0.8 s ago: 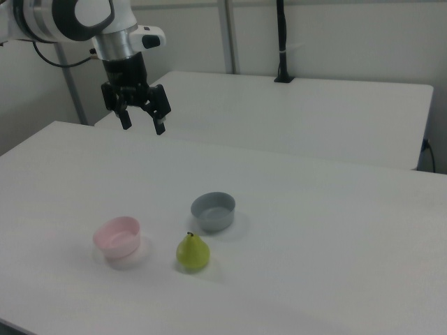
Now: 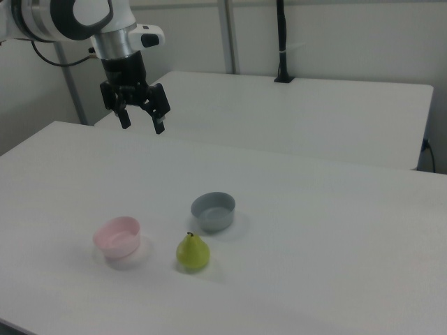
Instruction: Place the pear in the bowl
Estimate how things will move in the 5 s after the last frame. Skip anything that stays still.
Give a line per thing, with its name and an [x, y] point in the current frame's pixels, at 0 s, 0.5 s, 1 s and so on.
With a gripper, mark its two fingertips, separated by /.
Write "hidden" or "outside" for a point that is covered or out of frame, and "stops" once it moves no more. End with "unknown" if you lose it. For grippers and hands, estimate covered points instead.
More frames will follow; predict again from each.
green pear: [193, 253] [193, 253] [193, 253] [193, 253] [193, 253] [193, 253] [192, 252] [187, 225] [177, 203] [149, 202] [121, 201]
gripper: [160, 132]/[129, 128] [168, 141]/[133, 139] [186, 177]/[147, 174] [199, 216]/[163, 214] [206, 235]/[171, 233] [210, 250]/[176, 248] [207, 252]/[178, 250] [203, 235]/[173, 233] [196, 197]/[165, 195] [161, 178]/[133, 177] [114, 186]/[88, 184]

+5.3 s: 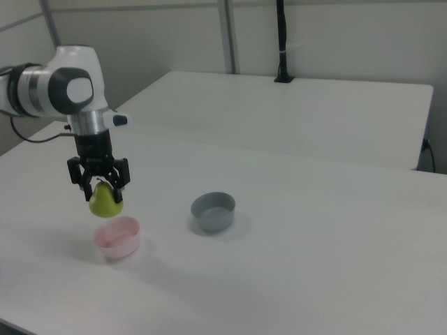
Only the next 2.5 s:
green pear: [105, 200] [109, 212] [113, 224] [115, 233] stops
gripper: [118, 201]/[92, 200] [125, 223]/[100, 221] [128, 227]/[102, 225] [128, 225]/[98, 224] [127, 201]/[97, 199] [142, 159]/[112, 156]

